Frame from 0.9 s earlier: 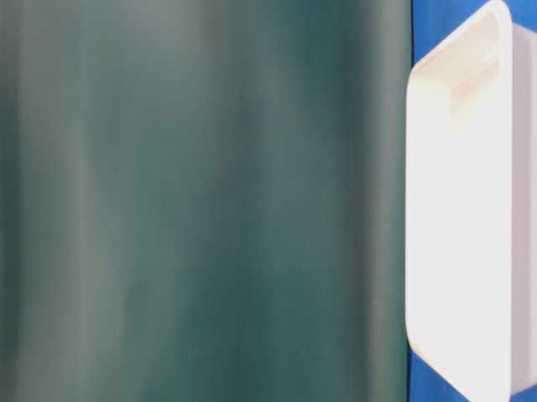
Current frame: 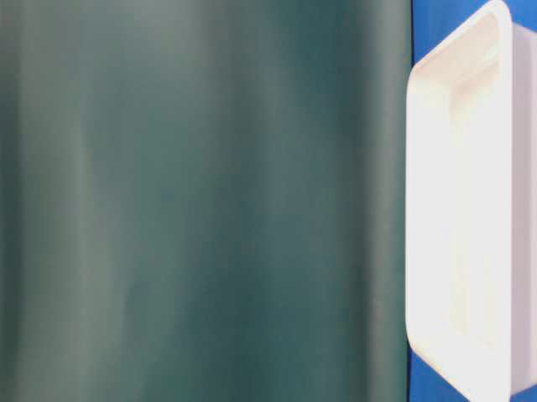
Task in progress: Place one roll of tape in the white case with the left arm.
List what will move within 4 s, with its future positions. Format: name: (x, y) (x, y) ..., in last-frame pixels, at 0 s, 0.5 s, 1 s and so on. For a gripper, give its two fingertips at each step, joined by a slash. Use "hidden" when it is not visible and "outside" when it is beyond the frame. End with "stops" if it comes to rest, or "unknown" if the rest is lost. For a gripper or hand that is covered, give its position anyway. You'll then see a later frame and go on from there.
red tape roll: hidden hidden hidden hidden (477, 202) (476, 209) (475, 220) (476, 220) (479, 215)
black robot gripper: outside (428, 263)/(394, 234) outside outside (514, 209)/(490, 202) (510, 212)/(490, 206) (505, 217)/(489, 213) (485, 216)/(474, 213) (462, 214)/(455, 209)

